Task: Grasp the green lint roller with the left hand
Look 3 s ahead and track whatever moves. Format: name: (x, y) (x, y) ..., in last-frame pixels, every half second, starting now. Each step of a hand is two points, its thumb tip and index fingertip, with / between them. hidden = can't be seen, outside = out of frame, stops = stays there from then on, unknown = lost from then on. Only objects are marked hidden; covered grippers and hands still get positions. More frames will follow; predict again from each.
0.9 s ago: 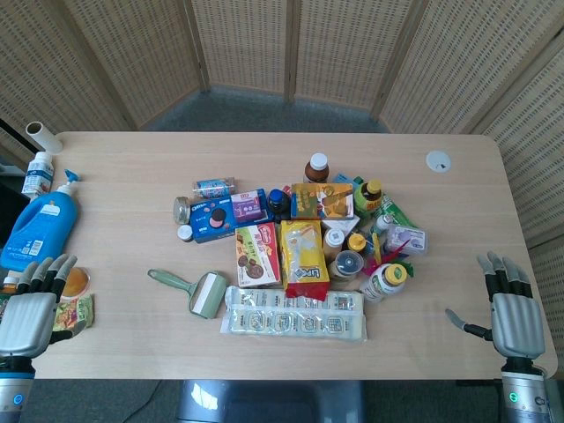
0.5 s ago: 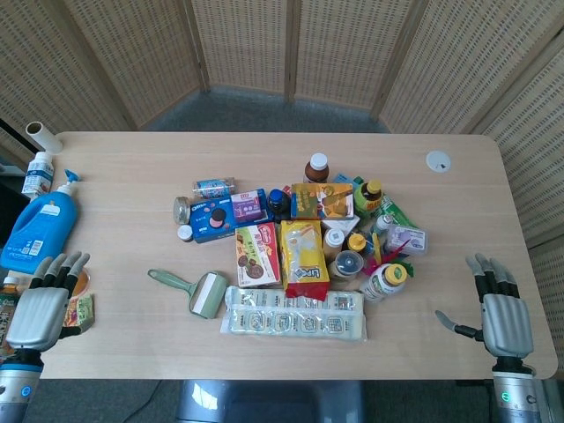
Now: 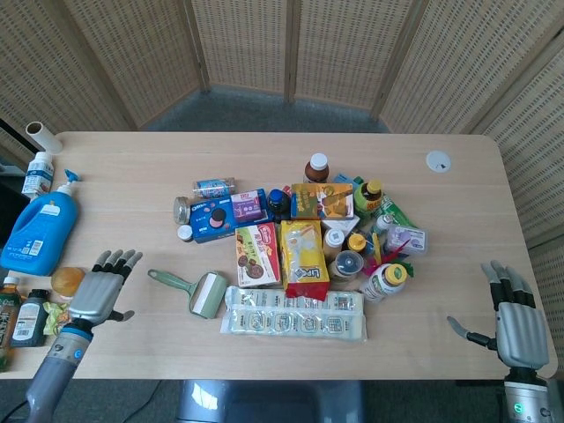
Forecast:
green lint roller: (194, 291) (194, 291) (194, 291) (194, 291) (187, 281) (176, 264) (166, 249)
left hand: (133, 312)/(141, 253) (184, 315)/(192, 260) (205, 323)/(214, 267) (208, 321)/(220, 266) (202, 309)/(212, 254) (193, 292)/(199, 234) (187, 280)/(189, 217)
right hand: (448, 317)/(483, 263) (454, 318)/(490, 265) (461, 320)/(500, 268) (467, 321)/(507, 269) (467, 320)/(509, 269) (464, 319)/(505, 269) (459, 320)/(498, 270)

